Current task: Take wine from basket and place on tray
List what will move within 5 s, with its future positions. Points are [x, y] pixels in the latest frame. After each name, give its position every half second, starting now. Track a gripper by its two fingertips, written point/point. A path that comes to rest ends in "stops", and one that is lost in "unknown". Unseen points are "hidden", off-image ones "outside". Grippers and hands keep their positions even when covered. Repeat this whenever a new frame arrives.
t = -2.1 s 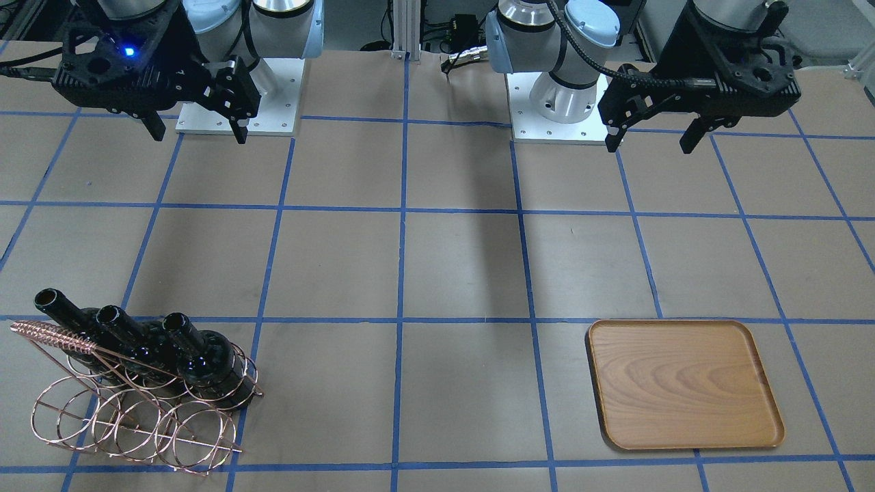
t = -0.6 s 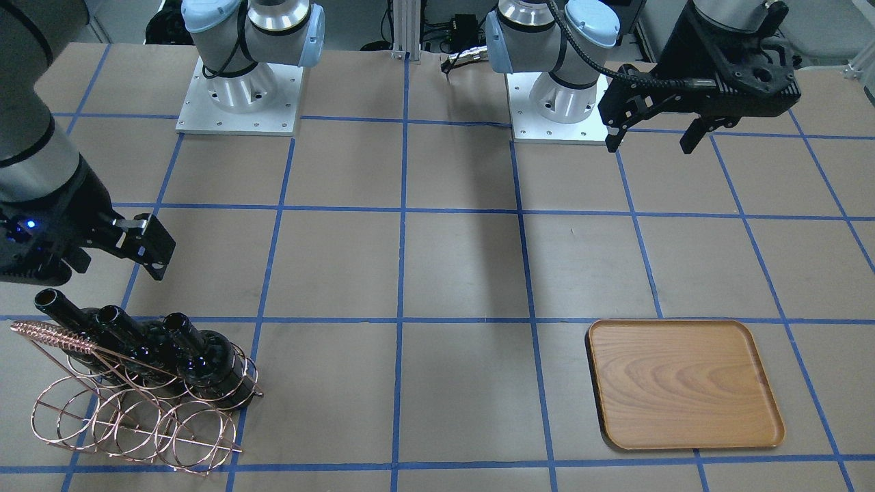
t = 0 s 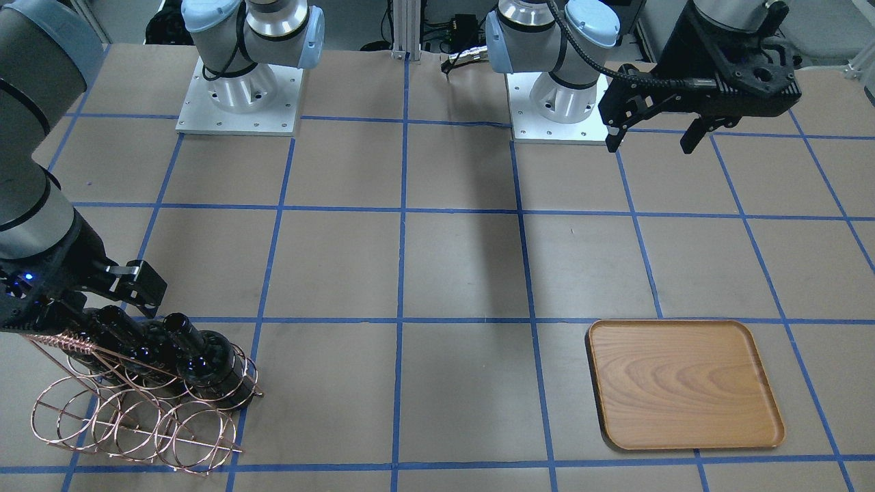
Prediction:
dark wine bottle: [148, 350] [148, 350] [148, 350] [148, 350] [143, 344] [127, 327] [158, 296] [287, 235] [356, 223] [391, 240] [425, 257]
robot's right gripper: [155, 310]/[88, 305] [157, 319]/[97, 315] [155, 324]/[108, 320] [147, 325]/[114, 323] [144, 326]/[120, 324] [117, 326]/[91, 324] [95, 227]/[66, 225] [266, 159]/[239, 155] [420, 187]/[398, 184] [458, 223]/[437, 220] [457, 229]/[437, 226]

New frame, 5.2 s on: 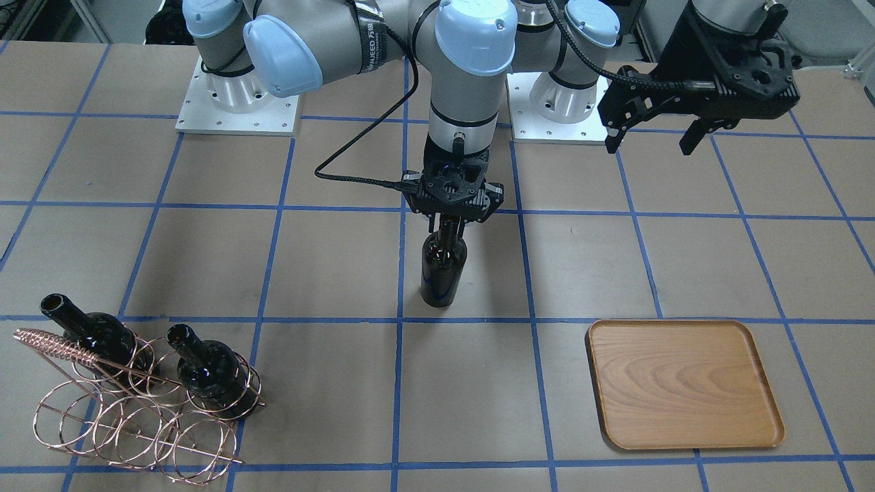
robot's left gripper: [680, 150]/[612, 149] [680, 150]/[612, 149] [679, 150]/[612, 149] [680, 150]/[612, 148] [680, 149]/[612, 148] [680, 150]/[612, 148] [675, 152]/[607, 151] [599, 171]/[535, 177] [526, 197]/[465, 204] [495, 207]/[435, 214] [479, 220]/[421, 225]
robot's right gripper: [456, 229]/[434, 226] [459, 223]/[396, 218] [316, 205]/[242, 202] [207, 193]/[126, 190] [193, 180]/[110, 175] [196, 178]/[115, 174] [203, 177]/[123, 173] stops

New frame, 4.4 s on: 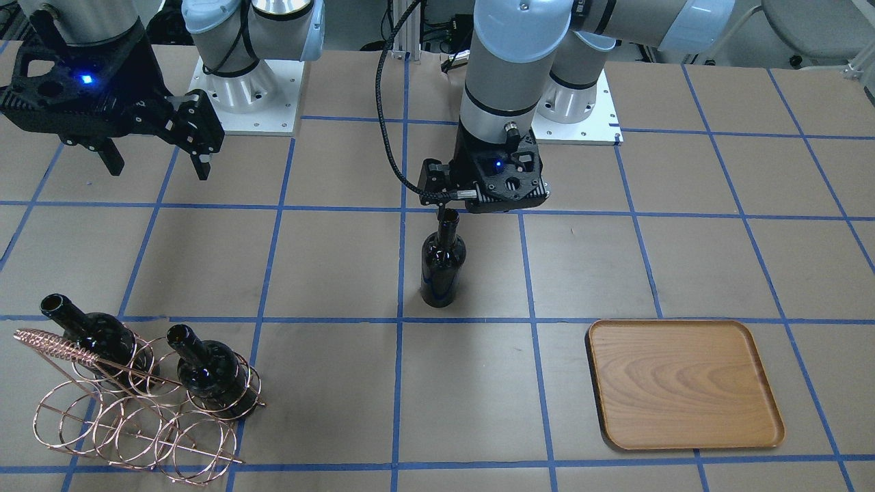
dark wine bottle: [442, 265] [442, 265] [448, 267] [458, 270] [548, 285] [648, 302] [715, 319] [713, 336] [712, 354] [711, 368] [711, 368]
robot's left gripper: [500, 205]/[441, 212] [481, 218]/[423, 224] [465, 226]/[429, 228] [472, 228]/[451, 228] [602, 248]/[578, 247] [752, 270]/[728, 268] [778, 289]/[756, 287] [777, 311]/[754, 309] [774, 319]/[752, 316] [775, 328]/[742, 323] [796, 289]/[731, 280]

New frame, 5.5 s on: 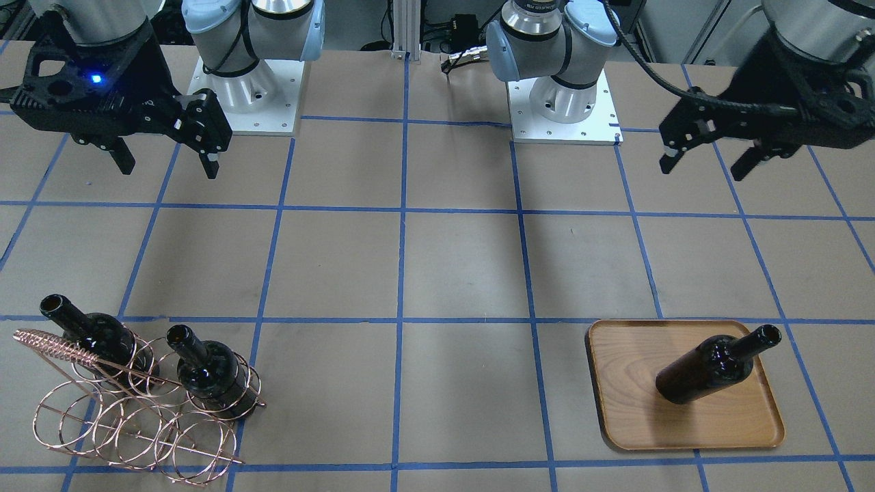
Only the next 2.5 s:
robot's left gripper: [728, 177]/[663, 170] [648, 159]/[582, 160] [639, 163]/[571, 165] stops

